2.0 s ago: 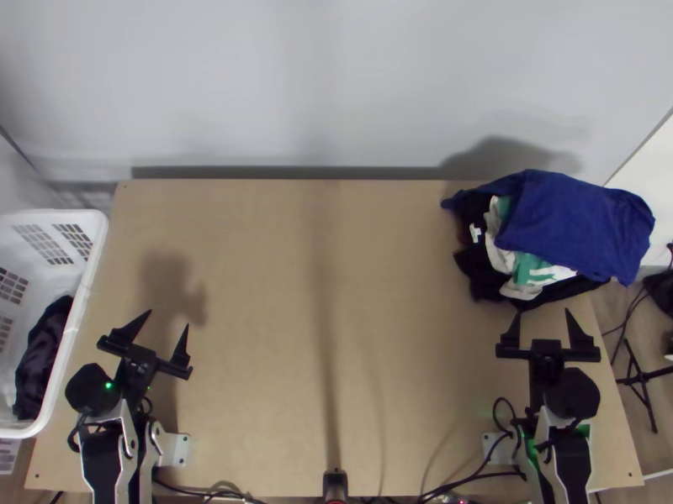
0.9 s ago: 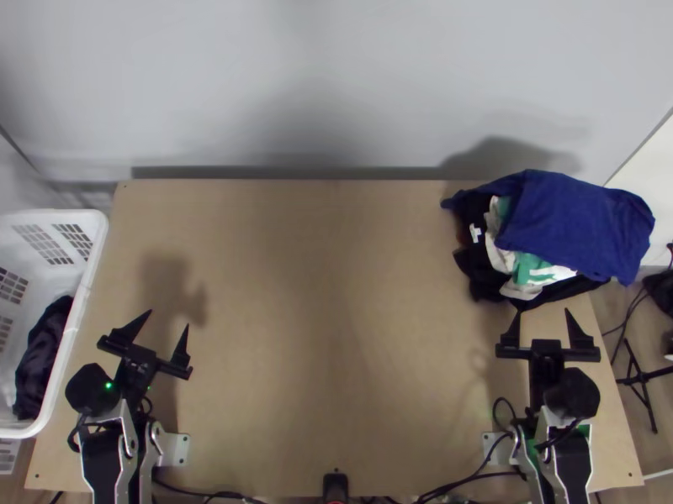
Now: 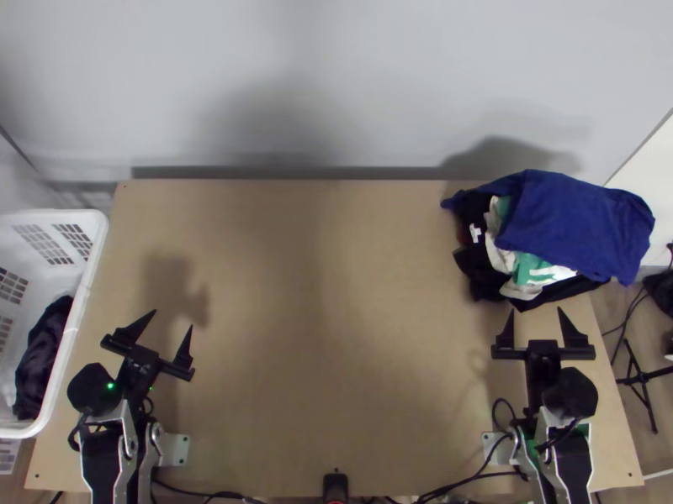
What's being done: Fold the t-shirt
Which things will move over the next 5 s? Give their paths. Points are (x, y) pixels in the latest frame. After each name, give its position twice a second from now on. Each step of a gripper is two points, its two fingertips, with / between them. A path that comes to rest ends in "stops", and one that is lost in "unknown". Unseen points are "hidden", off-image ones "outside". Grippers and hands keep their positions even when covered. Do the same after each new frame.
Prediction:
dark purple t-shirt: (42, 355) (42, 355) (42, 355) (42, 355) (42, 355) (42, 355) (42, 355) (42, 355) (24, 328) (65, 222) (221, 211)
robot's left gripper: (163, 314)/(199, 332) (168, 315)/(203, 334) (148, 314)/(186, 330) (73, 304)/(119, 309) outside/(30, 320) (11, 351)/(39, 346) (27, 353)/(52, 349) (46, 351)/(46, 351) outside (26, 147)/(27, 147) (172, 140)/(172, 140)
robot's right gripper: (509, 309)/(557, 306) (505, 311)/(551, 305) (523, 302)/(568, 297) (555, 274)/(613, 272) (565, 224)/(628, 224) (575, 196)/(639, 199) (589, 189)/(652, 196) (591, 182)/(653, 189) (595, 181)/(657, 188) (612, 198)/outside (613, 223)/outside

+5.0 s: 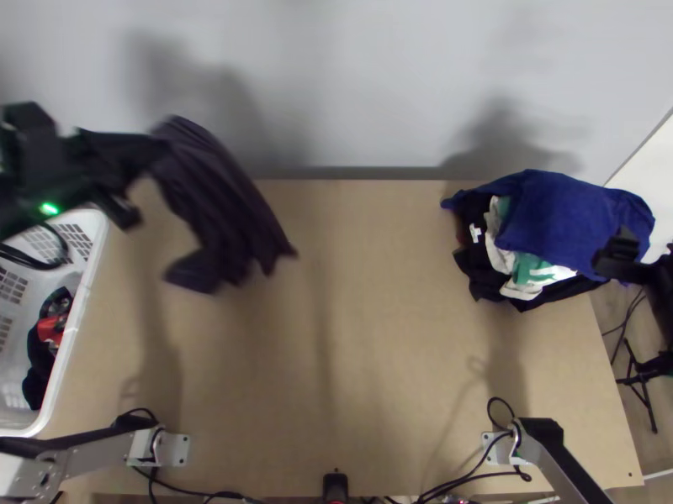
dark purple t-shirt: (221, 211) (263, 257) (306, 302) (306, 302) (306, 302) (306, 302) (306, 302) (306, 302) (307, 300) (318, 294) (329, 291)
robot's left gripper: (172, 140)/(172, 140) (253, 188)/(282, 222) (196, 248)/(224, 273) (188, 270)/(216, 292) (190, 273)/(215, 296) (191, 273)/(216, 295) (195, 265)/(219, 288) (203, 263)/(226, 286) (226, 253)/(247, 277) (266, 248)/(280, 276) (293, 246)/(304, 276)
robot's right gripper: (613, 223)/outside (613, 245)/outside (596, 250)/(659, 258) (445, 272)/(485, 250) (354, 312)/(381, 286) (326, 318)/(348, 294) (330, 303)/(350, 283) (340, 301)/(354, 284) (347, 269)/(347, 268) (387, 249)/(387, 248) (434, 256)/(435, 255)

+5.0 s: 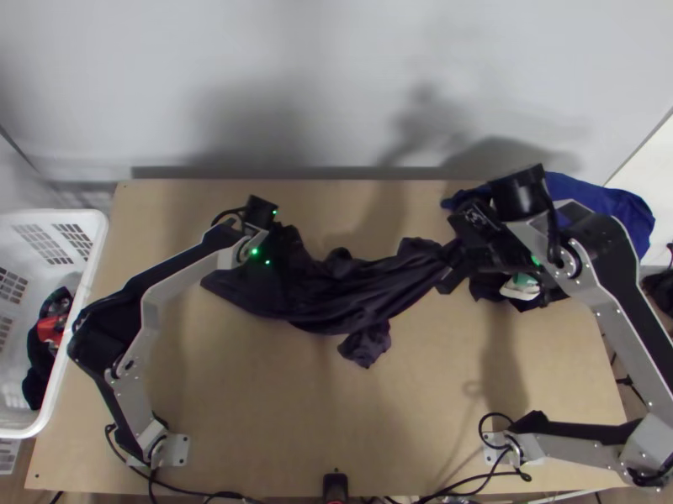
dark purple t-shirt: (329, 291) (330, 292) (330, 293) (338, 291) (363, 284) (364, 292) (365, 293) (362, 285) (356, 266) (336, 295) (341, 301)
robot's left gripper: (293, 246)/(304, 276) (292, 254)/(301, 283) (310, 286)/(315, 309) (298, 255)/(301, 260) (261, 208)/(269, 216) (314, 263)/(325, 292) (332, 277)/(338, 298) (323, 242)/(326, 246) (243, 197)/(246, 201) (178, 234)/(182, 240) (229, 231)/(232, 235)
robot's right gripper: (434, 256)/(435, 255) (441, 262)/(442, 262) (442, 264)/(443, 264) (446, 265)/(447, 264) (482, 238)/(482, 238) (479, 259)/(480, 258) (481, 263)/(483, 261) (486, 264)/(488, 262) (514, 240)/(516, 239) (531, 285)/(532, 283) (487, 271)/(489, 270)

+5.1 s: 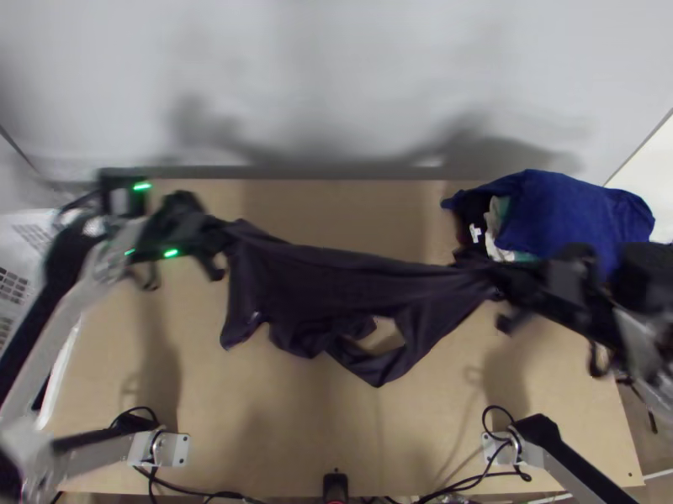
dark purple t-shirt: (343, 300) (345, 301) (347, 303) (348, 303) (348, 303) (348, 303) (349, 302) (349, 300) (334, 299) (345, 365) (337, 309)
robot's left gripper: (245, 233)/(248, 237) (271, 237)/(287, 259) (238, 291)/(247, 324) (227, 326)/(231, 360) (228, 320)/(233, 353) (231, 324)/(233, 339) (225, 302)/(226, 306) (143, 251)/(146, 253) (74, 237)/(79, 240) (44, 269)/(52, 272) (65, 251)/(70, 252)
robot's right gripper: (474, 263)/(476, 262) (450, 258)/(450, 258) (445, 255)/(445, 255) (446, 253)/(446, 253) (447, 254)/(448, 254) (448, 254)/(448, 254) (450, 264)/(450, 264) (505, 264)/(505, 264) (588, 250)/(588, 250) (668, 287)/(669, 286) (556, 222)/(556, 222)

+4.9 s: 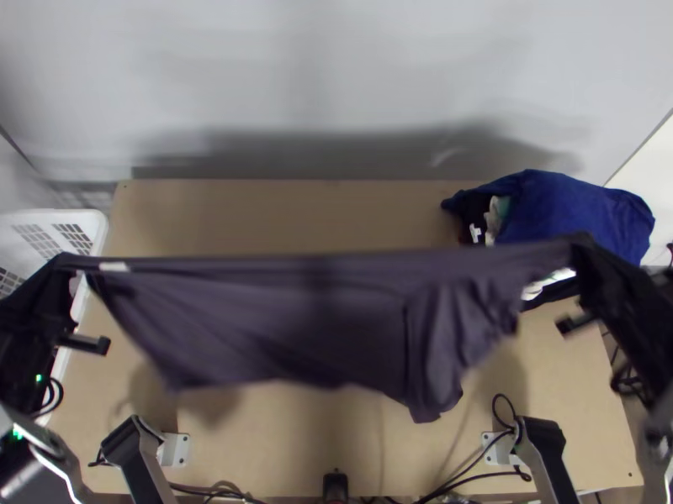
dark purple t-shirt: (332, 316) (357, 279) (370, 265) (388, 246) (376, 257) (356, 275) (340, 288) (339, 282) stops
robot's left gripper: (63, 254)/(68, 255) (105, 229)/(108, 231) (175, 190)/(178, 191) (167, 161)/(170, 163) (96, 147)/(100, 149) (145, 170)/(149, 172) (194, 197)/(197, 199) (203, 186)/(205, 187) (207, 196)/(209, 197) (206, 202)/(209, 204) (205, 214)/(207, 215)
robot's right gripper: (571, 231)/(571, 231) (512, 199)/(512, 198) (494, 154)/(495, 154) (513, 126)/(513, 126) (636, 108)/(636, 108) (576, 108)/(577, 108) (436, 178)/(436, 178) (426, 170)/(427, 170) (426, 176)/(426, 176) (426, 186)/(426, 186) (429, 206)/(429, 206)

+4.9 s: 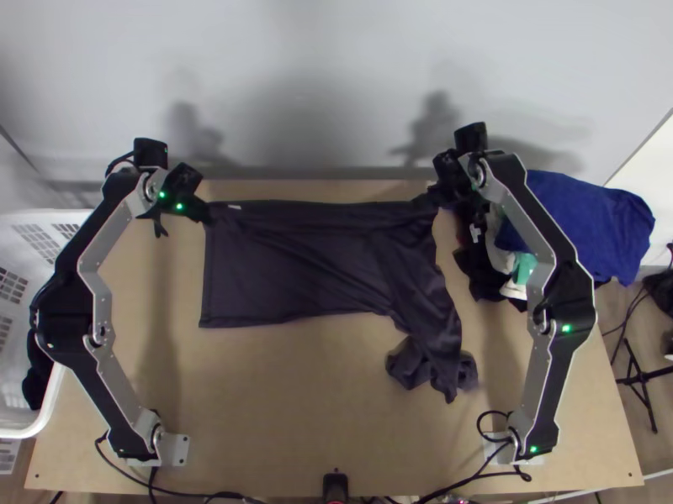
robot's left gripper: (205, 211)/(208, 212) (203, 234)/(206, 235) (194, 242)/(196, 244) (199, 253)/(211, 265) (177, 228)/(200, 250) (198, 271)/(211, 303) (202, 286)/(212, 320) (207, 283)/(216, 316) (209, 293)/(216, 324) (209, 303)/(214, 334) (208, 311)/(211, 329)
robot's right gripper: (428, 202)/(428, 202) (432, 225)/(432, 225) (444, 236)/(444, 236) (437, 245)/(440, 243) (427, 246)/(458, 236) (435, 287)/(467, 272) (429, 314)/(460, 297) (421, 314)/(449, 298) (417, 314)/(445, 298) (417, 313)/(441, 299) (419, 308)/(433, 300)

